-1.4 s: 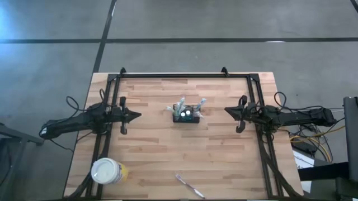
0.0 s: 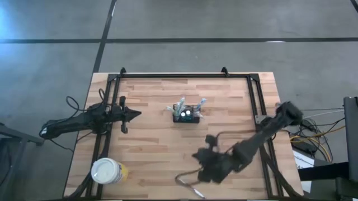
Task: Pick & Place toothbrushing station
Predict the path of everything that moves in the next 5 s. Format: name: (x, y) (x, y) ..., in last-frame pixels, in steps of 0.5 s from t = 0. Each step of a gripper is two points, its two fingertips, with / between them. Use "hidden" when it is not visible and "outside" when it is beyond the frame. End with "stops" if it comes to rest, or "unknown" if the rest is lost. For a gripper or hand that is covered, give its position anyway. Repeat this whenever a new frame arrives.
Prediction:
plastic-wrapped toothbrush: (190, 186) (190, 186) (190, 186) (190, 186) (190, 186) (191, 184) (190, 175) (177, 158) (192, 142) (213, 126) (227, 119)
robot's right gripper: (193, 153)/(193, 153) (184, 172)/(186, 170) (180, 188)/(185, 181) (181, 185)/(185, 178) (183, 185)/(187, 178) (185, 181)/(187, 176) (185, 175)/(186, 175) (169, 163)/(169, 163) (186, 137)/(186, 137) (208, 123)/(208, 122) (227, 119)/(227, 119)

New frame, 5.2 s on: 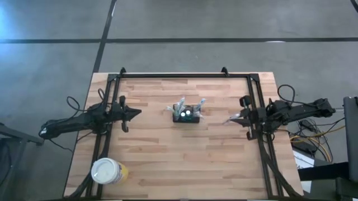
plastic-wrapped toothbrush: (231, 118) (231, 120) (231, 122) (232, 123) (232, 123) (231, 120) (222, 116) (203, 113) (192, 108) (188, 106) (187, 106)
robot's left gripper: (141, 111)/(141, 112) (141, 111)/(141, 112) (141, 112)/(141, 113) (141, 112)/(141, 112) (141, 111)/(141, 111) (140, 103)/(140, 104) (157, 93)/(157, 95) (177, 90)/(178, 99) (187, 96)/(187, 106) (191, 98)/(191, 109) (193, 98)/(193, 108)
robot's right gripper: (230, 120)/(230, 119) (232, 122)/(232, 122) (232, 123)/(232, 123) (231, 124)/(231, 124) (231, 124)/(231, 124) (231, 120)/(231, 119) (225, 115)/(225, 115) (205, 113)/(205, 113) (194, 108)/(194, 107) stops

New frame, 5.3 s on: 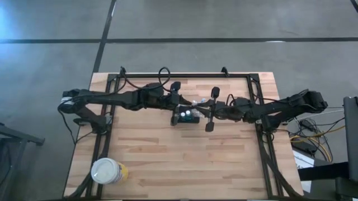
plastic-wrapped toothbrush: (187, 106) (189, 107) (190, 108) (191, 109) (192, 109) (194, 108) (199, 104) (199, 103) (197, 105) stops
robot's left gripper: (194, 102)/(193, 105) (193, 105)/(193, 106) (192, 107)/(192, 108) (193, 107)/(192, 108) (193, 108)/(193, 110) (191, 103)/(190, 112) (169, 109)/(167, 118) (151, 117)/(151, 118) (148, 117)/(148, 117) stops
robot's right gripper: (193, 106)/(193, 105) (193, 107)/(194, 106) (195, 112)/(196, 104) (192, 112)/(193, 104) (187, 110)/(187, 108) (190, 108)/(190, 108) (195, 98)/(195, 98) (191, 97)/(191, 97) (193, 99)/(193, 99) (191, 100)/(191, 100) (188, 103)/(189, 103)

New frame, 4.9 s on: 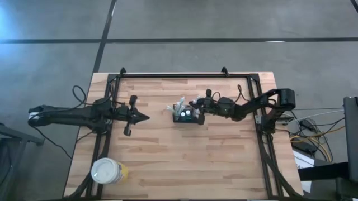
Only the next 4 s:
robot's left gripper: (148, 117)/(148, 117) (148, 116)/(148, 117) (149, 116)/(149, 116) (147, 114)/(147, 115) (143, 104)/(143, 104) (144, 103)/(144, 103) (139, 106)/(139, 106) (140, 112)/(140, 112) (140, 112)/(140, 112)
robot's right gripper: (189, 103)/(189, 103) (188, 105)/(188, 105) (188, 108)/(190, 102) (197, 103)/(198, 96) (218, 100)/(218, 98) (226, 104)/(226, 104) (233, 105)/(233, 105) (230, 108)/(230, 108) (230, 109)/(230, 109)

